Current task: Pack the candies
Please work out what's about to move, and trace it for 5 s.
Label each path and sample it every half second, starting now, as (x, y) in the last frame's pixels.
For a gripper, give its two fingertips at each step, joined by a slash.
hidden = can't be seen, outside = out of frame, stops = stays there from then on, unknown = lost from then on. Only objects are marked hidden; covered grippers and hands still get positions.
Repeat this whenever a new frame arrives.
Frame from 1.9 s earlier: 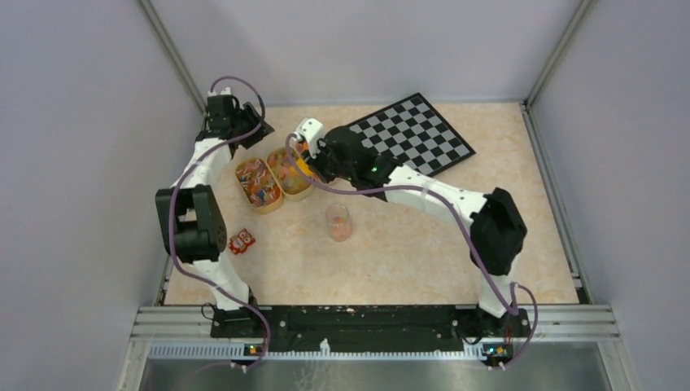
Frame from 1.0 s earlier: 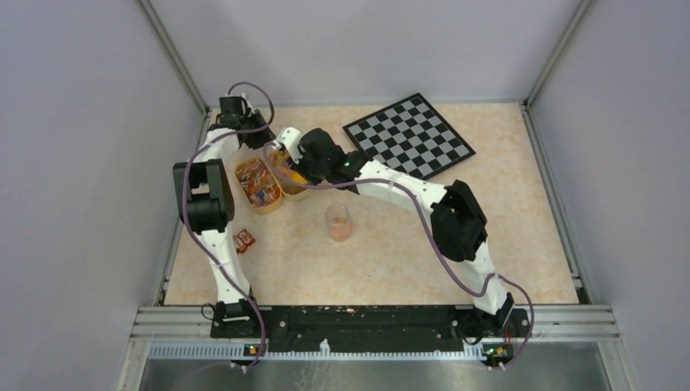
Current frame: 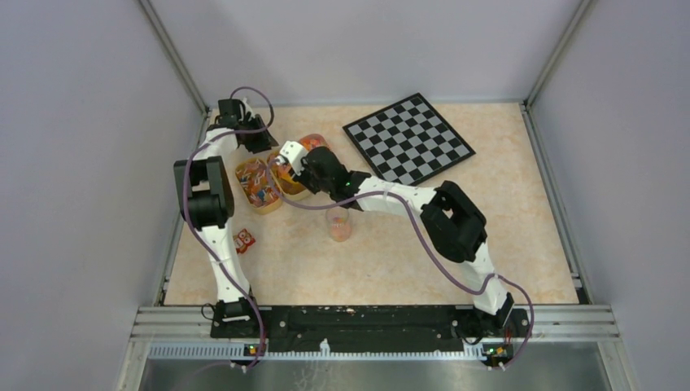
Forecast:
yellow plastic scoop: (291, 176) (292, 176) (296, 176) (300, 178) (304, 178) (307, 171) (315, 165) (346, 169) (376, 207) (377, 223) (373, 220)
robot's left gripper: (271, 147)/(276, 144) (274, 148)/(278, 145) (276, 147)/(280, 144) (277, 146)/(284, 141) (271, 151)/(284, 139) (264, 144)/(279, 131) (258, 123)/(272, 110) (271, 136)/(284, 126) (299, 165)/(316, 161) (292, 185)/(315, 182) (293, 194)/(315, 191)
robot's right gripper: (300, 179)/(304, 174) (302, 182)/(306, 177) (306, 183)/(310, 178) (312, 184)/(316, 179) (315, 187)/(318, 181) (318, 181)/(321, 176) (329, 174)/(334, 168) (364, 181)/(368, 174) (396, 215)/(399, 207) (397, 230)/(400, 222) (391, 224)/(393, 216)

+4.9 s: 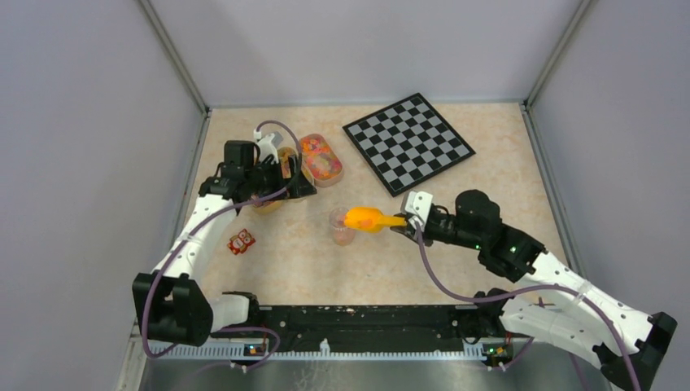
yellow plastic scoop: (373, 220) (374, 220) (374, 217) (373, 218) (382, 204) (387, 195) hidden hidden (424, 217) stops
robot's left gripper: (293, 193)/(315, 190) (293, 198)/(315, 194) (293, 198)/(315, 195) (293, 198)/(315, 195) (291, 201)/(314, 197) (292, 197)/(314, 194) (294, 202)/(315, 199) (294, 202)/(316, 199) (293, 201)/(314, 198) (295, 213)/(316, 211) (296, 212)/(316, 215)
robot's right gripper: (391, 225)/(394, 217) (390, 225)/(392, 217) (389, 221)/(392, 213) (385, 221)/(387, 213) (385, 210)/(388, 202) (410, 198)/(416, 194) (426, 201)/(434, 200) (424, 219)/(431, 219) (411, 222)/(438, 223) (451, 196)/(481, 205) (461, 207)/(487, 215)

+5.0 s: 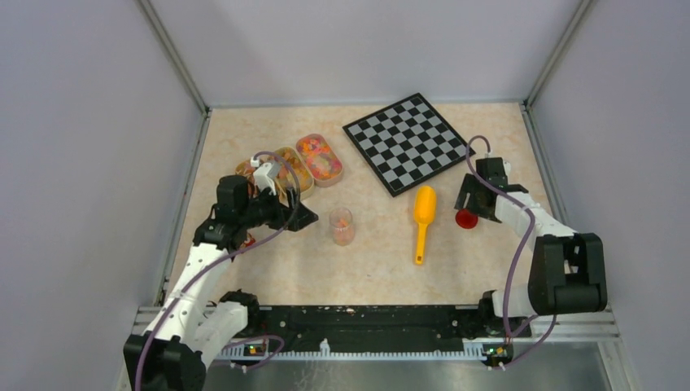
red jar lid: (466, 218) (467, 219) (446, 209) (424, 198) (365, 201) (344, 215) stops
robot's left gripper: (297, 213)/(317, 216) (297, 213)/(317, 216) (296, 214)/(317, 216) (290, 212)/(312, 214) (272, 208)/(298, 208) (269, 208)/(296, 207) (269, 208)/(296, 207) (269, 208)/(296, 207) (269, 208)/(296, 208) (269, 208)/(296, 208) (280, 208)/(303, 208)
robot's right gripper: (462, 208)/(487, 216) (458, 214)/(480, 220) (461, 217)/(480, 221) (430, 195)/(449, 194) (349, 204)/(366, 193) (335, 218)/(351, 205) (335, 221)/(350, 208) (332, 220)/(347, 207) (330, 222)/(347, 207) (330, 222)/(345, 209) (328, 215)/(346, 201)

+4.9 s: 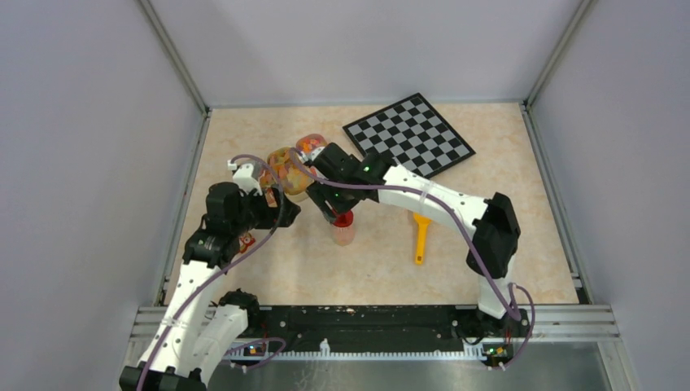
robot's left gripper: (273, 208)/(299, 208) (319, 222)/(334, 219) (321, 222)/(337, 219) (324, 222)/(336, 220) (327, 213)/(334, 212) (311, 195)/(333, 193) (321, 189)/(347, 197) (330, 200)/(357, 210) (332, 204)/(355, 214) (327, 207)/(353, 216) (329, 207)/(348, 215)
robot's right gripper: (327, 218)/(344, 203) (361, 209)/(374, 203) (355, 208)/(368, 203) (349, 215)/(359, 211) (344, 211)/(349, 210) (348, 205)/(361, 197) (347, 235)/(355, 210) (340, 234)/(352, 209) (334, 236)/(347, 212) (330, 229)/(341, 208) (330, 229)/(340, 209)

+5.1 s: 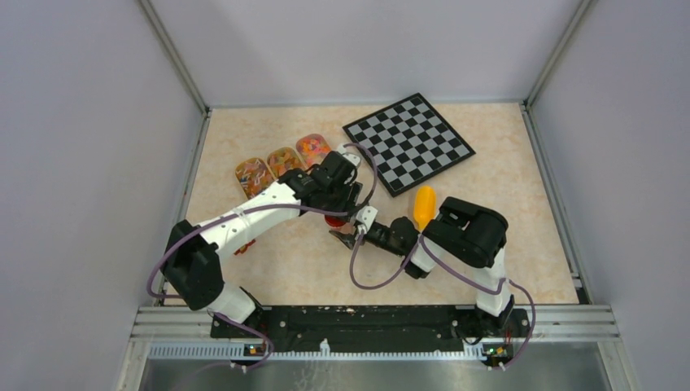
robot's left gripper: (328, 207)/(348, 215) (327, 211)/(348, 212) (330, 210)/(349, 213) (348, 215)/(356, 223) (335, 193)/(360, 208) (328, 198)/(359, 195) (321, 219)/(346, 205) (326, 218)/(346, 207) (328, 210)/(344, 208) (336, 203)/(356, 211) (330, 191)/(361, 194)

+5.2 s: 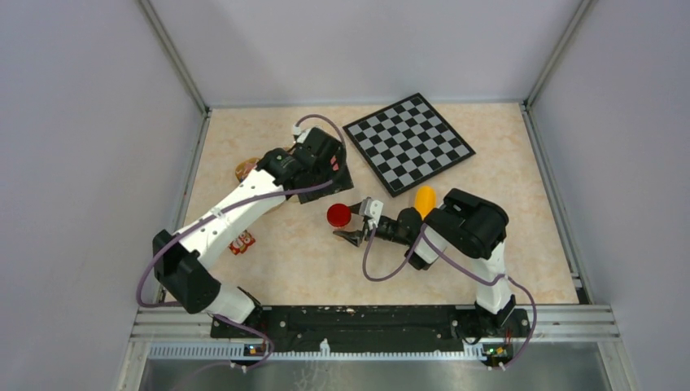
robot's left gripper: (319, 196)/(348, 186) (324, 220)/(344, 202) (328, 225)/(348, 206) (329, 226)/(347, 209) (329, 222)/(348, 211) (326, 214)/(347, 214) (328, 208)/(346, 217) (337, 201)/(350, 215) (338, 196)/(354, 214) (346, 185)/(362, 209) (319, 113)/(351, 132)
robot's right gripper: (334, 230)/(340, 211) (334, 230)/(340, 211) (333, 230)/(339, 211) (333, 231)/(339, 211) (333, 230)/(339, 211) (333, 229)/(339, 210) (333, 228)/(339, 209) (335, 222)/(343, 203) (336, 223)/(343, 204) (337, 236)/(345, 210) (349, 232)/(361, 206)

